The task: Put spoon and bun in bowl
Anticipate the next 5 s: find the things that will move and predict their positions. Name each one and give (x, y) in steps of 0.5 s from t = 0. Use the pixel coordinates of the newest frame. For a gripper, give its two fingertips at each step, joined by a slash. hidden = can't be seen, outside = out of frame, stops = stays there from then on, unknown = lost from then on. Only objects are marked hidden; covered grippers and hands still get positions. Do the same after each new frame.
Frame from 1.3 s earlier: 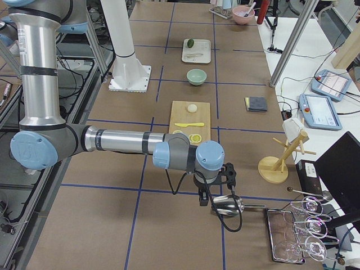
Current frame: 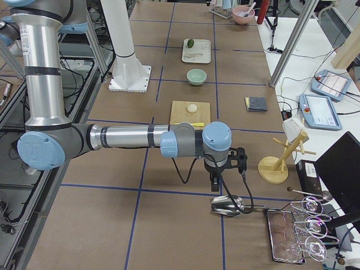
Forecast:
white spoon: (194, 55) (194, 55) (194, 55) (194, 55) (194, 55) (194, 53) (194, 51) (197, 54) (201, 57) (205, 60) (204, 67)
robot's left gripper: (209, 3)/(207, 7) (204, 24)/(204, 30) (199, 42)/(200, 48) (196, 49)/(198, 56) (195, 52)/(196, 58) (195, 54)/(196, 56) (196, 52)/(196, 53) (200, 45)/(200, 46) (205, 50)/(205, 51) (206, 62)/(207, 62) (203, 69)/(204, 70)
robot's right gripper: (214, 165)/(215, 186) (217, 164)/(218, 184) (219, 153)/(220, 173) (219, 135)/(219, 154) (217, 125)/(217, 143) (217, 121)/(216, 139) (216, 117)/(215, 134) (214, 112)/(213, 128) (209, 108)/(208, 121) (203, 104)/(202, 117) (201, 98)/(201, 111)

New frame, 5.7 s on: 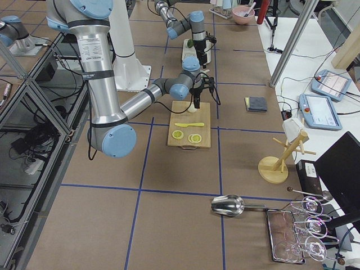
round white bun: (192, 108) (192, 108) (192, 107) (192, 105) (196, 89) (197, 81) (198, 75) (198, 72) (196, 77) hidden hidden
robot's left gripper: (201, 63)/(204, 66) (204, 51)/(207, 55) (207, 44)/(210, 49) (209, 41)/(213, 45) (215, 25)/(217, 30) (215, 13)/(214, 19) (216, 2)/(213, 9) (212, 1)/(209, 9) (210, 0)/(207, 7) outside/(207, 2) outside
robot's right gripper: (197, 97)/(197, 109) (195, 100)/(195, 111) (193, 103)/(193, 112) (193, 105)/(193, 107) (196, 91)/(196, 92) (199, 77)/(199, 78) (199, 72)/(199, 73) (199, 67)/(199, 73) (199, 63)/(199, 73) (202, 65)/(202, 75) (207, 78)/(208, 88)

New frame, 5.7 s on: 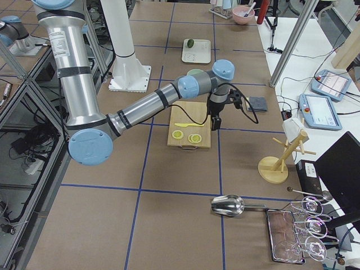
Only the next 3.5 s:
robot's right gripper: (209, 116)/(213, 130) (203, 147)/(207, 165) (201, 174)/(204, 194) (202, 184)/(205, 205) (203, 184)/(206, 205) (204, 183)/(207, 204) (205, 181)/(208, 203) (206, 180)/(209, 202)

